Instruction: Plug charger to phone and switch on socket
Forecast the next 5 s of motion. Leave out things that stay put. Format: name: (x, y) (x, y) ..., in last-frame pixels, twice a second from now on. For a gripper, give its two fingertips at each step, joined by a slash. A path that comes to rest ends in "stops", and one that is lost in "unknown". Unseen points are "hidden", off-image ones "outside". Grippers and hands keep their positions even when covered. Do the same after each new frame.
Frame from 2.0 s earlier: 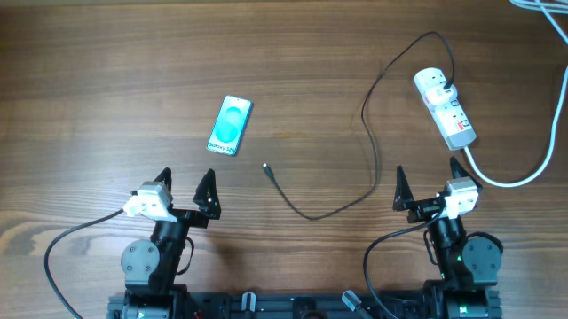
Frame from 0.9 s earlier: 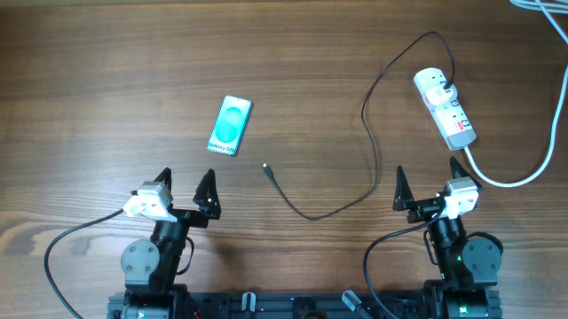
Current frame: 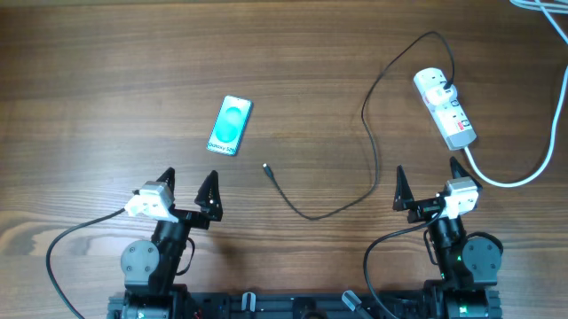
robot's left gripper: (173, 169)/(213, 171) (176, 142)/(219, 136) (197, 148)/(235, 130) (197, 148)/(235, 131) (197, 148)/(235, 131) (172, 141)/(215, 133) (213, 103)/(247, 103) (243, 112)/(243, 112) (218, 126)/(258, 125) (214, 126)/(253, 125) (210, 126)/(248, 126)

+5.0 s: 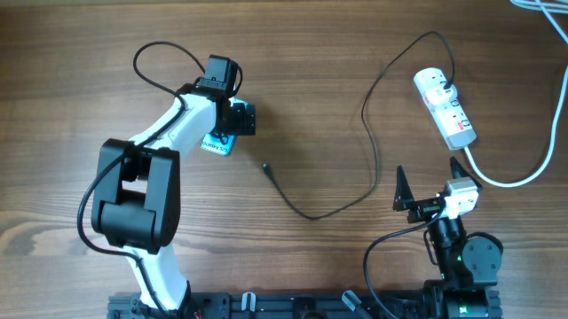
robot's left gripper: (210, 126)/(248, 126) (202, 147)/(242, 148) (211, 136)/(239, 136) (202, 139)/(241, 135) (206, 127)/(245, 130) (204, 129)/(243, 133) (207, 115)/(245, 121) (200, 117)/(238, 119) (209, 130)/(246, 131) (221, 135)/(258, 135) (203, 142)/(242, 137)

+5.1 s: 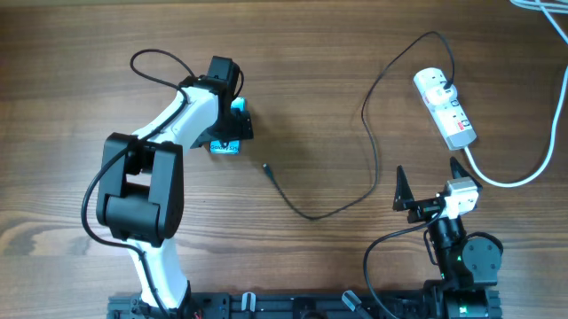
blue-screen smartphone: (227, 125) (221, 139) (164, 167) (164, 167) (164, 167) (164, 167) (164, 168) (166, 170) (176, 173) (191, 169) (199, 166)
robot's left gripper: (204, 140)/(243, 135) (210, 143)/(235, 140) (199, 151)/(239, 148) (135, 146)/(135, 146) (127, 167)/(131, 164) (137, 180)/(140, 177) (130, 163)/(130, 163) (142, 179)/(144, 178) (154, 192)/(156, 190) (161, 185)/(185, 170) (178, 181)/(207, 159)

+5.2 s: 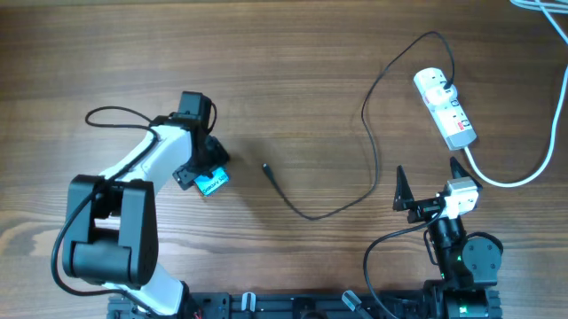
blue-screen smartphone: (201, 165) (205, 163) (207, 161) (206, 164) (206, 167) (205, 170) (207, 170) (210, 170) (214, 170) (218, 170) (228, 171)
robot's left gripper: (192, 180)/(219, 163) (195, 171)/(225, 154) (195, 174)/(227, 156) (194, 187)/(229, 167) (191, 182)/(221, 164) (192, 181)/(227, 161) (199, 177)/(221, 164) (204, 178)/(225, 163) (207, 178)/(229, 164) (208, 178)/(229, 164) (223, 177)/(244, 165)
robot's right gripper: (400, 167)/(449, 158) (400, 167)/(449, 158) (400, 167)/(449, 158) (400, 167)/(449, 158) (400, 167)/(449, 158) (400, 167)/(449, 158) (400, 167)/(449, 158) (400, 167)/(449, 158) (386, 176)/(430, 155) (365, 132)/(390, 125) (278, 172)/(296, 161)

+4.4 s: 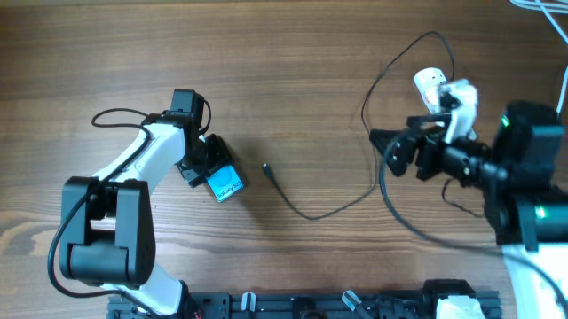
blue-screen smartphone: (216, 170) (226, 171) (234, 172) (233, 170) (232, 167) (233, 158) (235, 149) (236, 139) (240, 129) (241, 132) (242, 136)
robot's left gripper: (208, 178)/(229, 164) (217, 177)/(239, 165) (229, 179)/(249, 166) (230, 177)/(250, 164) (220, 166)/(251, 146) (218, 144)/(246, 127) (228, 143)/(258, 130) (229, 140)/(258, 126) (261, 119)/(267, 121) (249, 128)/(249, 126) (251, 132)/(250, 130)
robot's right gripper: (373, 133)/(407, 120) (301, 163)/(320, 155) (236, 198)/(253, 188) (240, 185)/(243, 185) (239, 178)/(239, 178) (249, 159)/(249, 159) (249, 160)/(249, 160) (248, 157)/(249, 157) (249, 156)/(249, 156) (249, 157)/(249, 157) (252, 163)/(252, 163)

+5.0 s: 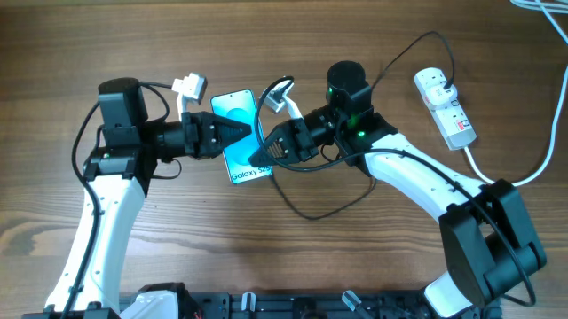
blue-screen smartphone: (242, 136) (242, 136) (240, 138) (226, 148) (207, 160) (203, 161) (200, 160) (201, 162) (208, 156) (222, 143) (228, 138)
black charger cable: (374, 147) (374, 147) (374, 147) (374, 147) (374, 147) (374, 147) (374, 147) (378, 148) (384, 149) stops
robot's left gripper: (251, 132)/(250, 130) (260, 133)/(261, 132) (257, 129)/(257, 129) (230, 145)/(231, 144) (213, 157)/(214, 156) (200, 163)/(201, 162) (204, 158)/(205, 157) (206, 161)/(208, 160) (207, 162)/(208, 161) (235, 137)/(236, 136) (240, 134)/(241, 133)
robot's right gripper: (252, 163)/(252, 163) (253, 163)/(253, 163) (252, 161)/(251, 161) (245, 159)/(256, 162) (292, 181)/(328, 174) (293, 206)/(326, 184) (280, 199)/(309, 171) (322, 229)/(356, 206) (312, 183)/(322, 178) (289, 197)/(306, 182) (296, 192)/(318, 177)

